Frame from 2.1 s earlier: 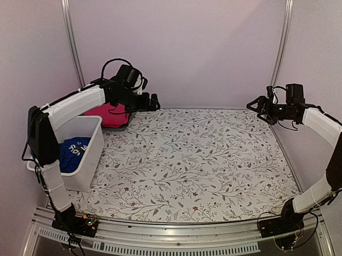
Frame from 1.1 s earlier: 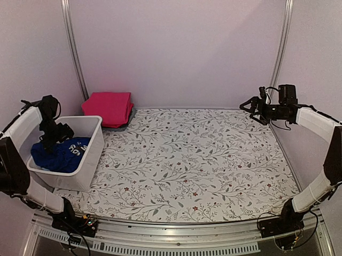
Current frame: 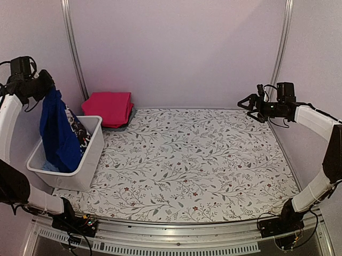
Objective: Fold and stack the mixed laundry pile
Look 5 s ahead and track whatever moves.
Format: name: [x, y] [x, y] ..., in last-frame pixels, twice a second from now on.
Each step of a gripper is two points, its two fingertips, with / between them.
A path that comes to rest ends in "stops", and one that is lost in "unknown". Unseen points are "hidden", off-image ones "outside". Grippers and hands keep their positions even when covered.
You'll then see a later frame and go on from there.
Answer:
dark blue panda T-shirt: [63, 135] [85, 85] [167, 97] [199, 130] [197, 148] [201, 159] [202, 164] [202, 164] [203, 164] [202, 159] [206, 157]
robot's left gripper: [54, 82]/[54, 82] [106, 3]/[106, 3] [181, 23]/[181, 23] [195, 67]/[195, 67] [229, 120]/[242, 137] [150, 119]/[165, 121] [150, 152]/[160, 149] [155, 162]/[163, 157] [155, 162]/[155, 162] [150, 150]/[150, 150] [134, 161]/[134, 161]
robot's right gripper: [238, 104]/[247, 113] [238, 103]/[246, 112] [239, 103]/[247, 113] [240, 104]/[248, 114] [240, 108]/[249, 118] [217, 115]/[229, 118] [169, 143]/[180, 139] [172, 164]/[182, 157] [182, 155]/[182, 155] [199, 127]/[201, 127] [235, 117]/[235, 117]

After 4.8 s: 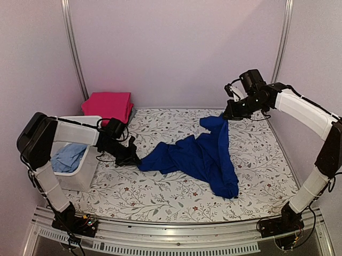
dark blue panda T-shirt: [200, 158] [215, 155] [209, 159] [204, 162] [204, 162] [204, 162] [205, 160] [210, 147] [210, 135] [193, 100] [209, 98]
robot's left gripper: [140, 163]/[140, 163] [126, 161]/[126, 161] [126, 169]/[126, 169] [127, 169]/[127, 169] [128, 166]/[128, 166] [130, 165]/[130, 165] [129, 155]/[129, 155] [123, 134]/[123, 134] [126, 110]/[126, 110] [120, 44]/[120, 44] [126, 31]/[126, 31]
robot's right gripper: [222, 118]/[223, 118] [262, 108]/[262, 108] [243, 112]/[254, 115] [207, 124]/[216, 125] [189, 146]/[198, 143] [202, 156]/[212, 151] [214, 148]/[214, 148] [255, 102]/[256, 102] [257, 93]/[258, 93] [282, 26]/[282, 26] [290, 20]/[290, 20]

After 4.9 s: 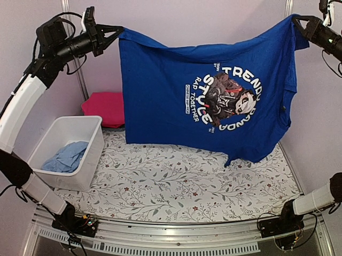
dark blue panda T-shirt: [209, 97] [208, 110] [205, 101] [201, 102] [196, 116] [195, 132] [194, 143] [194, 143] [195, 146] [195, 152] [194, 154]
robot's left gripper: [123, 30]/[123, 30] [142, 47]/[142, 47] [130, 34]/[130, 34] [145, 105]/[145, 105] [144, 116]/[144, 116] [136, 156]/[136, 156] [129, 148]/[137, 143] [140, 151]/[146, 148] [141, 157]/[145, 155] [134, 168]/[139, 165] [135, 157]/[144, 154]
robot's right gripper: [292, 18]/[292, 18] [266, 41]/[266, 41] [271, 20]/[271, 20] [249, 94]/[249, 94] [251, 99]/[251, 99] [254, 142]/[255, 143] [252, 135]/[260, 142] [247, 140]/[252, 143] [253, 145]/[258, 149] [255, 158]/[262, 165] [260, 145]/[267, 152]

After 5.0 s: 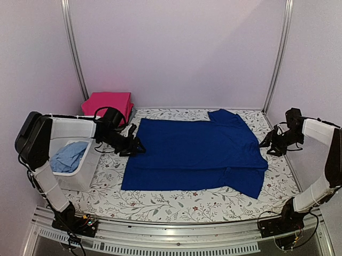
dark blue panda T-shirt: [194, 154] [194, 154] [194, 154] [194, 154] [194, 154] [194, 154] [194, 154] [192, 157] [196, 149] [196, 147] [197, 146]
robot's left gripper: [137, 155]/[146, 152] [169, 154]/[178, 154] [154, 161]/[163, 160] [136, 167]/[145, 164] [120, 179]/[129, 174] [117, 191]/[125, 187] [123, 189]/[123, 189] [119, 191]/[119, 191] [123, 168]/[123, 168] [129, 156]/[129, 156] [127, 151]/[127, 151]
robot's right gripper: [260, 146]/[267, 153] [256, 176]/[262, 183] [255, 175]/[260, 181] [257, 172]/[258, 172] [259, 170]/[259, 170] [260, 168]/[260, 168] [261, 168]/[261, 168] [264, 176]/[264, 176] [263, 136]/[264, 136] [253, 117]/[253, 117] [245, 116]/[245, 117]

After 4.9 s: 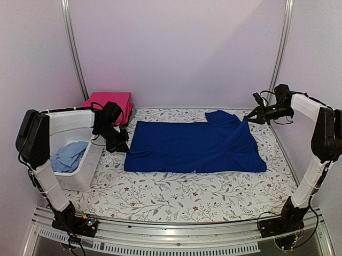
dark blue panda T-shirt: [197, 146] [196, 145] [196, 145] [196, 145] [196, 145] [196, 145] [196, 145] [196, 146] [194, 150] stops
robot's left gripper: [128, 151]/[129, 151] [127, 155]/[127, 155] [129, 154]/[129, 154] [119, 156]/[128, 153] [120, 166]/[128, 162] [123, 168]/[131, 164] [128, 166]/[130, 165] [127, 166]/[127, 166] [124, 171]/[124, 171] [122, 174]/[122, 174] [119, 156]/[131, 152]
robot's right gripper: [246, 119]/[246, 119] [239, 121]/[239, 122] [241, 124]/[241, 125] [253, 132]/[261, 139] [255, 152]/[264, 157] [255, 158]/[261, 161] [258, 161]/[258, 161] [264, 163]/[265, 163] [262, 171]/[262, 171] [262, 173]/[265, 174] [255, 143]/[263, 147]

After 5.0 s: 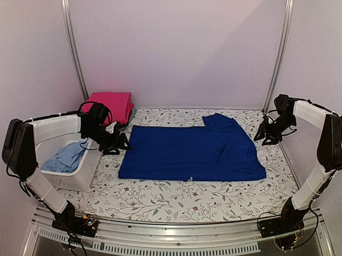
dark blue panda T-shirt: [192, 152] [192, 152] [192, 152] [192, 152] [192, 152] [192, 152] [192, 152] [192, 152] [192, 157] [192, 163] [192, 169]
robot's left gripper: [120, 154]/[132, 149] [140, 144]/[150, 141] [139, 145]/[149, 142] [139, 145]/[149, 142] [139, 145]/[149, 142] [139, 147]/[150, 144] [138, 149]/[149, 147] [138, 151]/[149, 148] [135, 165]/[146, 162] [130, 175]/[144, 173] [126, 138]/[141, 132]
robot's right gripper: [254, 140]/[262, 144] [222, 131]/[227, 132] [220, 145]/[226, 146] [220, 148]/[226, 149] [221, 147]/[221, 147] [214, 143]/[214, 143] [204, 146]/[210, 147] [220, 137]/[229, 141] [222, 155]/[231, 158] [224, 167]/[233, 172] [229, 118]/[237, 122]

